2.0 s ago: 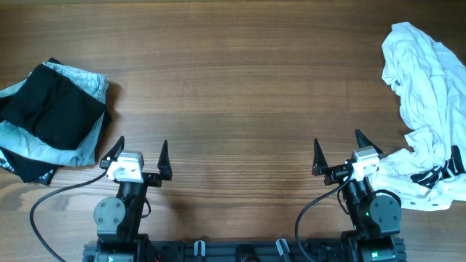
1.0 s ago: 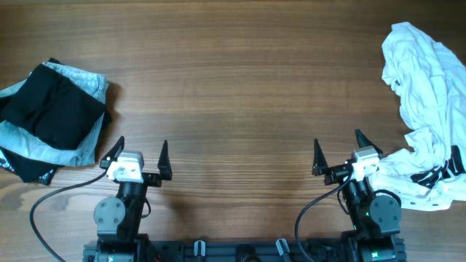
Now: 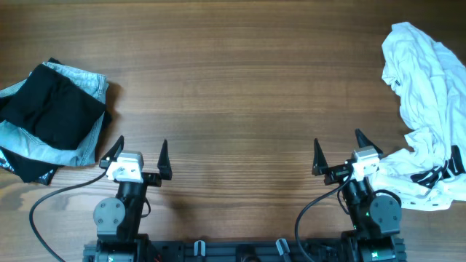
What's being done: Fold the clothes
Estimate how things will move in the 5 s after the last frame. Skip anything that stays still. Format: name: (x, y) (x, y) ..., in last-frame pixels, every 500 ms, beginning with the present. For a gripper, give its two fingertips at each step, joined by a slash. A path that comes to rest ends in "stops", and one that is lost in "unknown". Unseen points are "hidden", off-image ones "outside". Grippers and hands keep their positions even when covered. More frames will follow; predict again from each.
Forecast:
white Puma T-shirt: (429, 121) (429, 121) (429, 121) (429, 121) (421, 120) (380, 115) (344, 107) (344, 106) (344, 106) (269, 89) (250, 84)
robot's left gripper: (124, 137)/(164, 141) (129, 139)/(167, 142) (133, 134)/(169, 131) (137, 132)/(172, 127) (137, 132)/(172, 127) (136, 123)/(171, 119) (142, 114)/(176, 111) (194, 103)/(221, 107) (243, 121)/(244, 122) (137, 57)/(161, 46) (195, 137)/(224, 129)
robot's right gripper: (316, 140)/(356, 131) (321, 140)/(361, 134) (323, 129)/(362, 126) (357, 136)/(388, 155) (379, 161)/(381, 163) (266, 133)/(270, 133) (244, 119)/(273, 118) (297, 120)/(329, 127) (310, 131)/(344, 140) (317, 132)/(351, 145) (317, 128)/(351, 141)

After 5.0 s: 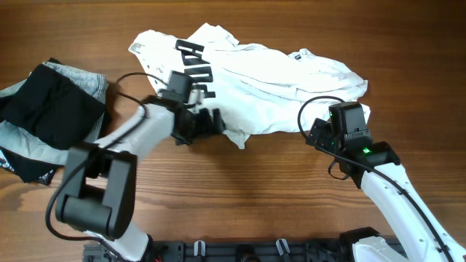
white Puma T-shirt: (250, 84) (250, 84) (240, 90) (234, 90) (234, 92) (232, 92) (229, 93) (226, 90) (228, 95) (229, 96) (234, 101)
robot's left gripper: (195, 137)/(224, 129) (237, 145)/(243, 146) (178, 152)/(178, 152) (172, 143)/(172, 143) (171, 146)/(171, 146) (167, 146)/(167, 146) (150, 153)/(150, 153) (151, 151)/(151, 151) stops
robot's right gripper: (317, 128)/(351, 141) (317, 128)/(351, 141) (321, 128)/(355, 142) (303, 113)/(329, 128) (317, 130)/(324, 135) (323, 135)/(341, 144) (319, 132)/(326, 136) (331, 100)/(343, 107) (329, 119)/(345, 127) (332, 127)/(333, 127) (337, 108)/(343, 110)

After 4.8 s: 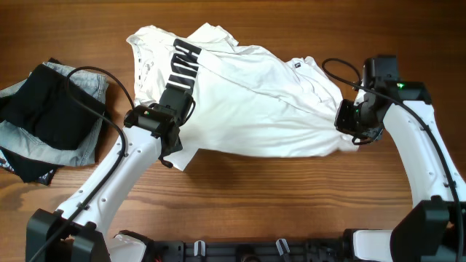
white Puma T-shirt: (233, 98) (236, 104) (236, 104) (236, 104) (236, 104) (237, 105) (241, 107) (246, 108) (247, 109) (247, 109) (247, 102)
robot's left gripper: (152, 148)/(152, 148) (152, 147)/(153, 147) (153, 146)/(154, 145) (153, 146)/(154, 145) (153, 145)/(155, 144) (153, 145)/(155, 144) (176, 152)/(176, 152) (240, 176)/(248, 179) (185, 149)/(207, 144) (151, 137)/(166, 126) (144, 129)/(145, 129)
robot's right gripper: (342, 127)/(346, 129) (334, 126)/(344, 130) (331, 159)/(342, 165) (326, 170)/(336, 177) (329, 167)/(340, 176) (335, 166)/(335, 166) (374, 166)/(374, 167) (380, 165)/(380, 165) stops

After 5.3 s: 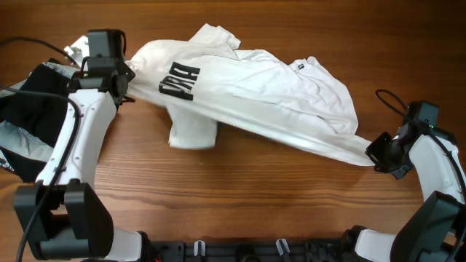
white Puma T-shirt: (248, 92) (246, 95) (244, 98) (244, 98) (242, 102) (239, 109) (239, 111) (241, 109) (242, 107) stops
robot's left gripper: (106, 78)/(107, 78) (109, 88)/(111, 87) (172, 134)/(183, 129) (169, 143)/(183, 138) (176, 137)/(181, 135) (163, 177)/(163, 177) (170, 150)/(171, 150) (196, 139)/(196, 139) (213, 132)/(216, 132) (191, 117)/(215, 110) (180, 124)/(198, 120)

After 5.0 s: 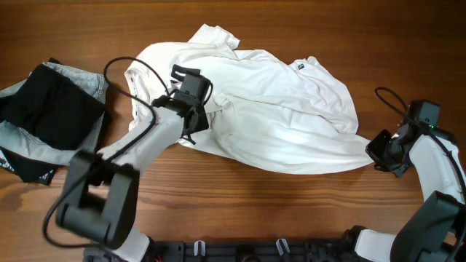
white Puma T-shirt: (242, 105) (242, 105) (242, 105) (242, 105) (244, 102) (246, 94) (286, 104) (357, 144) (335, 142) (317, 140) (317, 139)
robot's left gripper: (180, 124)/(198, 120) (185, 122)/(185, 122) (182, 129)/(192, 127) (186, 129)/(186, 129) (176, 105)/(176, 105) (142, 97)/(142, 97) (71, 45)/(71, 45) (62, 22)/(62, 22) (203, 83)/(205, 83) (213, 126)/(240, 127) (217, 145)/(225, 146)
robot's right gripper: (375, 156)/(376, 157) (375, 156)/(376, 157) (375, 156)/(376, 157) (375, 156)/(376, 157) (375, 160)/(375, 160) (394, 124)/(394, 125) outside outside (454, 62)/(455, 62) stops

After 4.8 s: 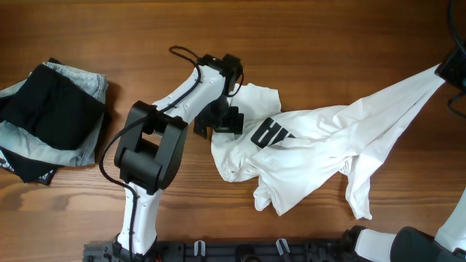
white Puma T-shirt: (317, 140) (318, 138) (293, 103) (293, 104) (293, 104) (274, 98) (259, 93) (263, 95) (266, 97) (273, 89) (281, 74)
robot's left gripper: (209, 137)/(236, 139) (220, 120)/(220, 120) (176, 76)/(198, 69) (192, 133)/(214, 131) (213, 127)/(214, 127) (196, 98)/(196, 98) (108, 61)/(108, 61) (130, 77)/(131, 76) (164, 83)/(164, 83) (64, 17)/(64, 16) (80, 3)/(80, 3)
robot's right gripper: (453, 63)/(454, 64) (453, 62)/(454, 63) (449, 63)/(450, 64) (448, 65)/(448, 66) (447, 66)/(448, 66) (447, 66)/(447, 67) (451, 65)/(451, 65) (449, 66)/(450, 67) (450, 67)/(451, 67) outside outside

